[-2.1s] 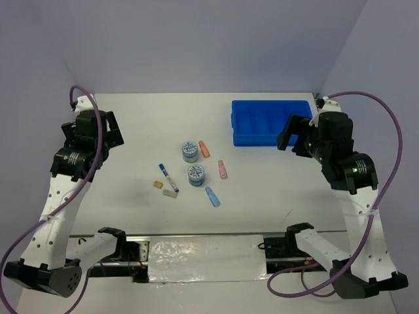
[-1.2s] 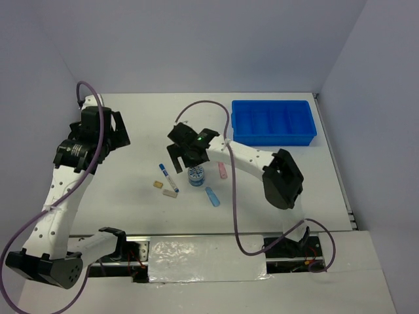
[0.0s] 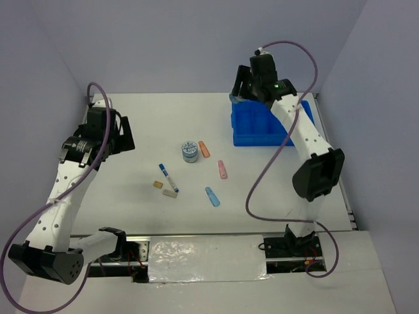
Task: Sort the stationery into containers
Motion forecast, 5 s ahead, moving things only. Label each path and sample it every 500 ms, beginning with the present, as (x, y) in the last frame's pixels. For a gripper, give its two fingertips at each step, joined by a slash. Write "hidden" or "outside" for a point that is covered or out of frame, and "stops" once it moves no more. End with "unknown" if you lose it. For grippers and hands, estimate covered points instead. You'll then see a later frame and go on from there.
round blue-and-white jar: (238, 96) (246, 101) (244, 108) (243, 113) (243, 113) (243, 113) hidden hidden hidden (243, 113) (243, 113)
round blue-and-white jar: (190, 152) (190, 152) (190, 152) (190, 152) (190, 152) (191, 152) (196, 135) (230, 117) (245, 118) (245, 123) (244, 124)
robot's left gripper: (102, 147)/(128, 142) (127, 141)/(150, 138) (129, 140)/(152, 137) (120, 139)/(144, 135) (114, 138)/(139, 134) (114, 142)/(139, 139) (114, 144)/(138, 141) (117, 144)/(141, 141) (119, 145)/(143, 142) stops
robot's right gripper: (233, 92)/(248, 96) (242, 99)/(255, 102) (239, 104)/(254, 108) (202, 107)/(222, 103) (171, 143)/(189, 134) (184, 157)/(201, 148) (183, 150)/(196, 144) (239, 100)/(253, 104) (238, 116)/(252, 118) (237, 118)/(256, 121) (215, 146)/(227, 143)

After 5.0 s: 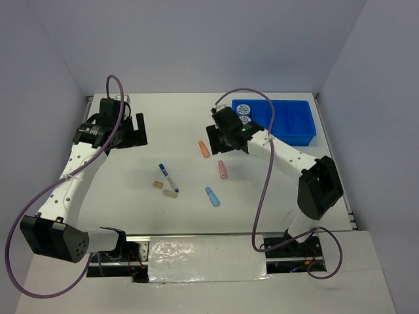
pink highlighter: (223, 169) (223, 170) (223, 170) (248, 130) (258, 120) (256, 125) stops
light blue highlighter: (212, 196) (212, 196) (212, 196) (212, 196) (212, 196) (212, 196) (213, 196) (218, 189) (246, 143) (263, 119) (261, 120)
robot's left gripper: (121, 143)/(145, 140) (122, 145)/(145, 142) (121, 149)/(145, 146) (125, 153)/(148, 150) (125, 154)/(148, 152) (127, 145)/(150, 139) (129, 144)/(151, 138) (146, 146)/(168, 140) (187, 134)/(206, 128) (194, 135)/(212, 130) (197, 147)/(212, 143)
robot's right gripper: (214, 149)/(226, 146) (218, 167)/(228, 164) (221, 172)/(225, 171) (253, 105)/(257, 106) (255, 117)/(272, 119) (211, 173)/(221, 169) (208, 195)/(217, 191) (216, 191)/(221, 189) (257, 110)/(262, 111) (261, 109)/(277, 111) (254, 108)/(270, 111)

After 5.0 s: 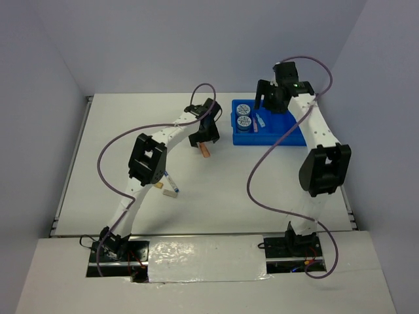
orange highlighter: (204, 149) (203, 150) (206, 148) (212, 143) (224, 134) (255, 113) (262, 121) (266, 123) stops
blue-and-white marker: (169, 178) (169, 178) (169, 178) (169, 178) (169, 178) (169, 178) (169, 178) (169, 178) (169, 178) (174, 173) (220, 143)
robot's left gripper: (197, 147)/(213, 142) (202, 149)/(203, 149) (205, 140)/(210, 138) (212, 142)/(216, 139) (206, 142)/(220, 132) (154, 110)/(173, 98) (135, 137)/(158, 130) (99, 155)/(120, 142) (90, 166)/(111, 152) (93, 168)/(114, 155) (109, 175)/(129, 163)
robot's right gripper: (254, 108)/(271, 112) (242, 117)/(257, 120) (214, 152)/(226, 153) (209, 144)/(217, 145) (211, 144)/(213, 145) (255, 115)/(257, 116) (255, 114)/(270, 118) (180, 151)/(187, 148) (168, 177)/(175, 173) (171, 185)/(173, 183) (235, 124)/(236, 124)

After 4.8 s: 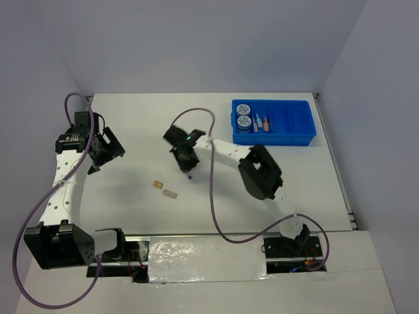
blue-and-white marker: (183, 166) (280, 104) (281, 118) (283, 124) stops
small yellow eraser: (158, 184) (158, 184) (158, 184) (158, 184) (158, 184) (157, 186) (182, 165) (190, 153) (195, 143) hidden hidden
robot's left gripper: (99, 168)/(120, 155) (122, 182)/(142, 172) (125, 182)/(146, 171) (135, 181)/(155, 170) (147, 184)/(163, 173) (153, 189)/(160, 183) (177, 170)/(181, 167) (190, 154)/(193, 150) (195, 145)/(197, 140) (195, 145)/(196, 141) (195, 151)/(201, 132)
robot's right gripper: (187, 170)/(188, 169) (281, 105)/(283, 106) (280, 121)/(289, 122) (261, 120)/(273, 121) (228, 150)/(240, 149) (229, 152)/(241, 150) (214, 160)/(223, 160) (205, 147)/(212, 146) (196, 150)/(204, 148) (193, 144)/(197, 143) (194, 139)/(194, 139)

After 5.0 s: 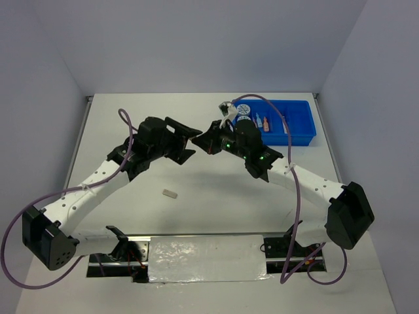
grey rectangular eraser: (170, 194) (170, 194) (170, 194) (170, 194) (170, 194) (170, 194) hidden (301, 97) (299, 114) (294, 126) (294, 126)
robot's left gripper: (195, 151)/(201, 132) (165, 127)/(180, 109) (153, 171)/(174, 162) (129, 165)/(150, 155) (91, 158)/(110, 142) (96, 166)/(115, 149) (100, 168)/(118, 152) (124, 173)/(144, 164) (131, 172)/(152, 165) (130, 164)/(151, 158) (118, 134)/(141, 128)
robot's right gripper: (194, 139)/(194, 139) (270, 122)/(270, 122) (299, 112)/(299, 112) (287, 111)/(296, 115) (170, 178)/(180, 168) (168, 197)/(176, 187) (172, 190)/(174, 189) (294, 93)/(297, 94) (298, 114)/(303, 115) (292, 114)/(307, 117) (297, 117)/(322, 122)

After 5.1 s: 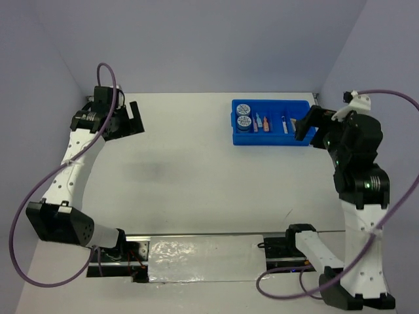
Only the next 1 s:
robot's left gripper: (119, 136)/(142, 130) (101, 150)/(126, 142) (102, 154)/(127, 146)
robot's right gripper: (297, 121)/(323, 126) (300, 159)/(327, 163) (298, 163)/(324, 168)

